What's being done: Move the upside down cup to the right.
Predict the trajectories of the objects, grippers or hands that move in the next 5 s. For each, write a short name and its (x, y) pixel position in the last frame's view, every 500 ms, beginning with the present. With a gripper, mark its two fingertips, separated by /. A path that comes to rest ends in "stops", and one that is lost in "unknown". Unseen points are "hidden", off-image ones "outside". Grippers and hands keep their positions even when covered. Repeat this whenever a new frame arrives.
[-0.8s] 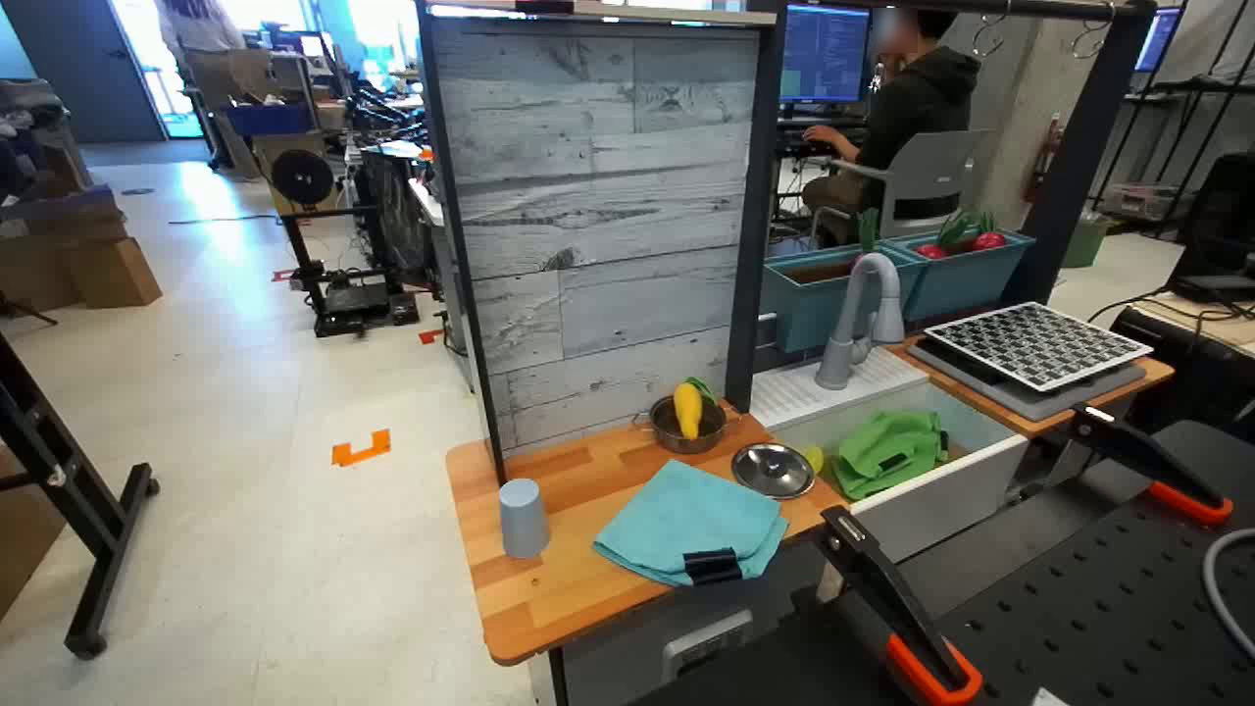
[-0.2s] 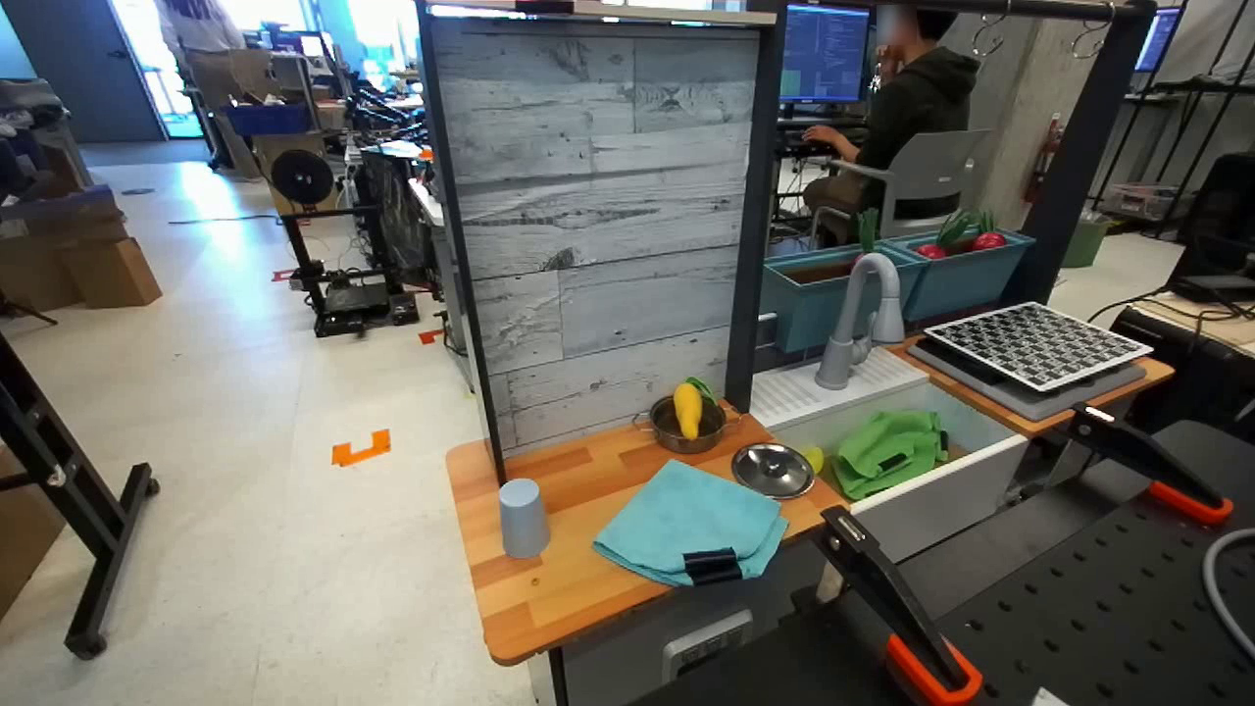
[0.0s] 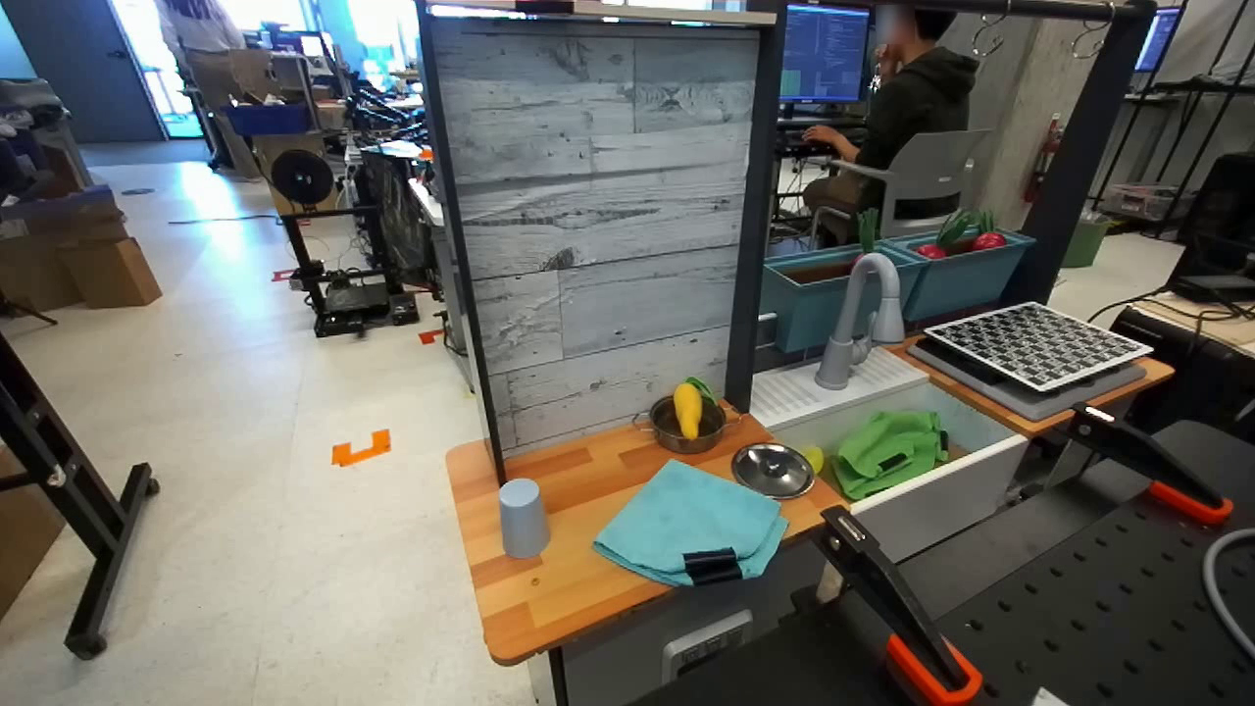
gripper: outside outside outside outside (1152, 6)/(1006, 15) (932, 209)/(796, 232) (831, 323)/(705, 354) (817, 335)/(694, 366) (742, 348)/(625, 364) (671, 407)/(562, 416) (629, 460)/(531, 459)

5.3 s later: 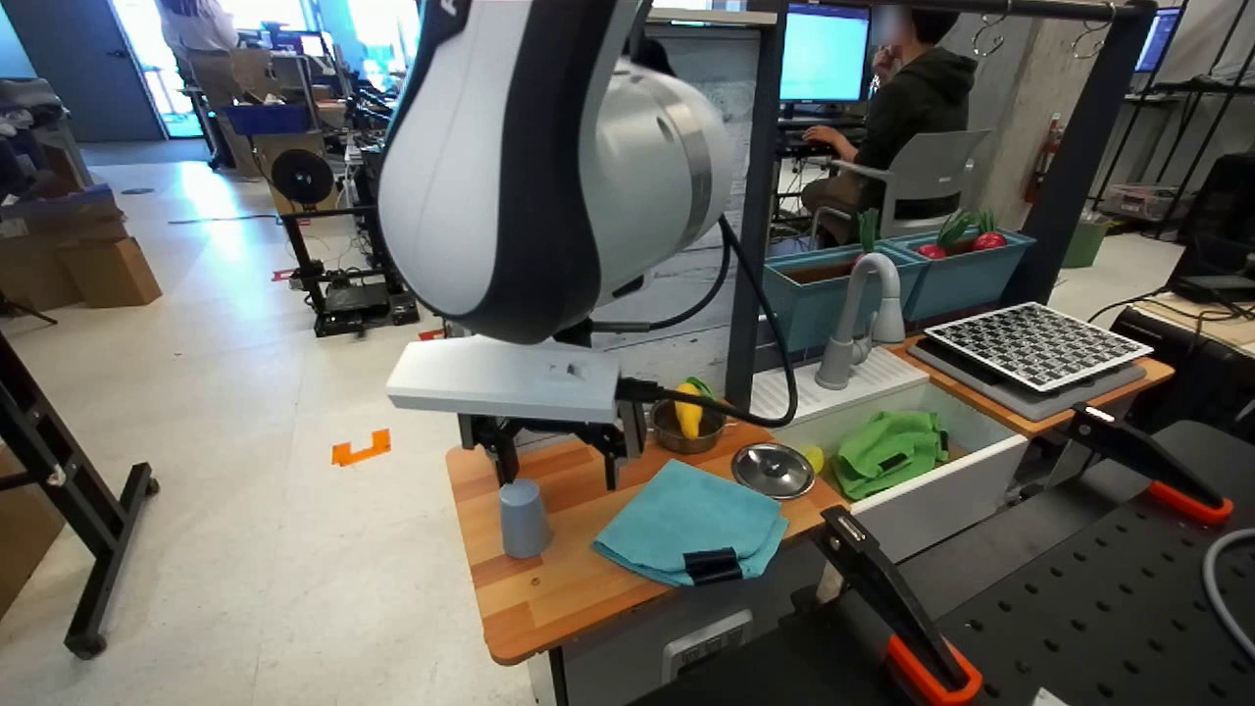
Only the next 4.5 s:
light blue cup: (524, 518) (524, 518) (521, 518) (509, 522) (518, 517) (568, 490) (610, 466) (634, 455) stops
gripper: (611, 479)/(518, 474) (569, 502)/(480, 494) (553, 504)/(481, 495) (530, 509)/(490, 506) (529, 510)/(489, 509) (586, 479)/(549, 478) (632, 455)/(597, 452) (655, 448)/(622, 443) (651, 449)/(596, 442) (655, 446)/(581, 438)

